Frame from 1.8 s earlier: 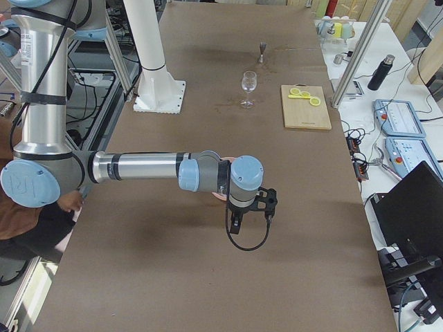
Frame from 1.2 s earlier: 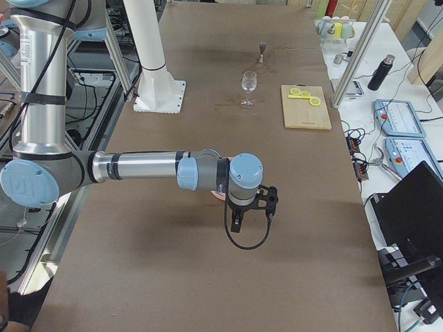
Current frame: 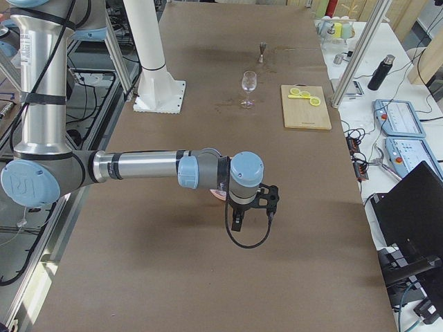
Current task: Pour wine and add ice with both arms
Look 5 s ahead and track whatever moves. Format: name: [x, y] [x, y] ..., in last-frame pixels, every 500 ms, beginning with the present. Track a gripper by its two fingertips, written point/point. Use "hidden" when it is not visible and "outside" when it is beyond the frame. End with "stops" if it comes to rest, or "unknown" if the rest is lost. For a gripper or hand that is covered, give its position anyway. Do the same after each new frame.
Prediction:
robot's left gripper: outside outside outside outside outside outside/[261, 0] [263, 10]/[261, 16] [258, 26]/[259, 32] [253, 30]/[254, 36] [250, 39]/[251, 46] [253, 41]/[254, 49]

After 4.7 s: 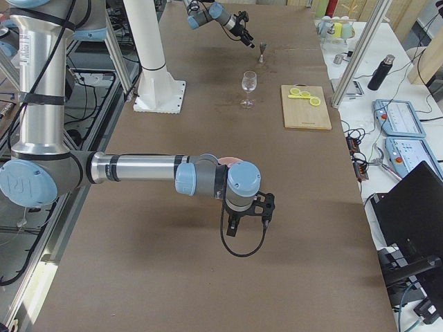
robot's left gripper: [251, 41]/[252, 48] [253, 42]/[255, 49] [255, 44]/[257, 51] [256, 46]/[258, 54] [258, 49]/[259, 57] [258, 51]/[260, 59] stops

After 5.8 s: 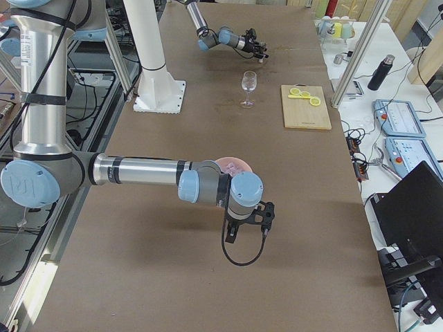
metal jigger: [262, 53] [262, 53] [262, 53] [262, 53] [262, 52] [263, 47] [263, 42] [263, 39] [263, 37] [257, 42] [250, 47]
robot's left gripper: [265, 52]/[266, 58] [265, 52]/[267, 58] [264, 53]/[265, 59] [264, 52]/[265, 59] [264, 53]/[265, 58] [266, 53]/[266, 54] [267, 45]/[267, 47] [267, 43]/[266, 45] [267, 42]/[266, 45] [266, 43]/[265, 46] [258, 52]/[257, 54]
robot's right gripper: [236, 212]/[230, 236] [236, 212]/[231, 236] [236, 211]/[231, 236] [236, 211]/[231, 235] [236, 211]/[231, 235] [236, 211]/[231, 235] [236, 212]/[230, 236] [236, 212]/[230, 236] [235, 213]/[230, 237] [236, 213]/[230, 237] [243, 208]/[239, 232]

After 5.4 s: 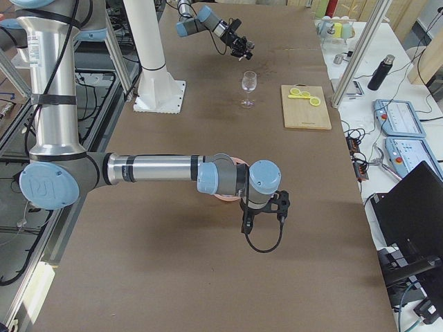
metal jigger: [246, 51] [241, 56] [236, 60] [238, 60] [240, 60] [242, 60] [243, 60] [244, 60] stops
robot's left gripper: [250, 58]/[249, 61] [244, 62]/[242, 64] [240, 67]/[238, 69] [241, 66]/[239, 69] [243, 66]/[241, 68] [242, 67]/[240, 70] [242, 66]/[240, 68] [244, 67]/[242, 70] [245, 67]/[243, 70] [244, 64]/[242, 67] [243, 61]/[241, 64]

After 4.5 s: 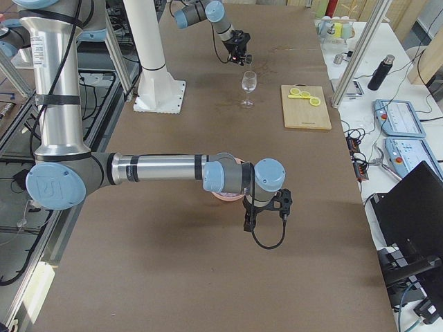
metal jigger: [244, 59] [244, 57] [243, 54] [243, 53] [243, 53] [244, 53] [248, 47] [255, 39] [260, 39] [264, 39] [264, 43]
robot's left gripper: [244, 64]/[242, 67] [243, 61]/[241, 64] [243, 57]/[240, 60] [243, 57]/[241, 60] [244, 55]/[242, 59] [244, 55]/[242, 58] [247, 51]/[245, 54] [256, 46]/[254, 49] [264, 45]/[262, 47] [267, 47]/[266, 48] [268, 50]/[267, 52]
robot's right gripper: [250, 202]/[247, 226] [249, 203]/[246, 226] [249, 203]/[246, 227] [249, 204]/[246, 227] [249, 204]/[246, 228] [249, 204]/[246, 228] [249, 204]/[246, 227] [252, 201]/[250, 224] [256, 197]/[255, 220] [259, 193]/[258, 216] [259, 191]/[259, 214]

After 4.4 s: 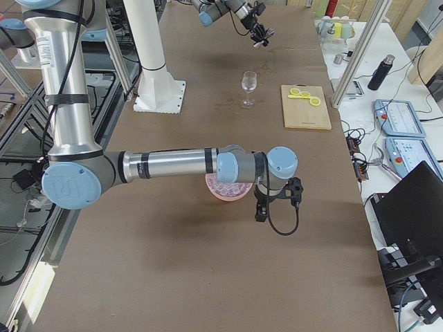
metal jigger: [264, 39] [264, 42] [264, 46] [264, 49] [262, 52] stops
robot's left gripper: [266, 46]/[265, 48] [268, 50]/[267, 52] [271, 50]/[270, 52] [267, 55]/[266, 57] [265, 58]/[264, 60] stops

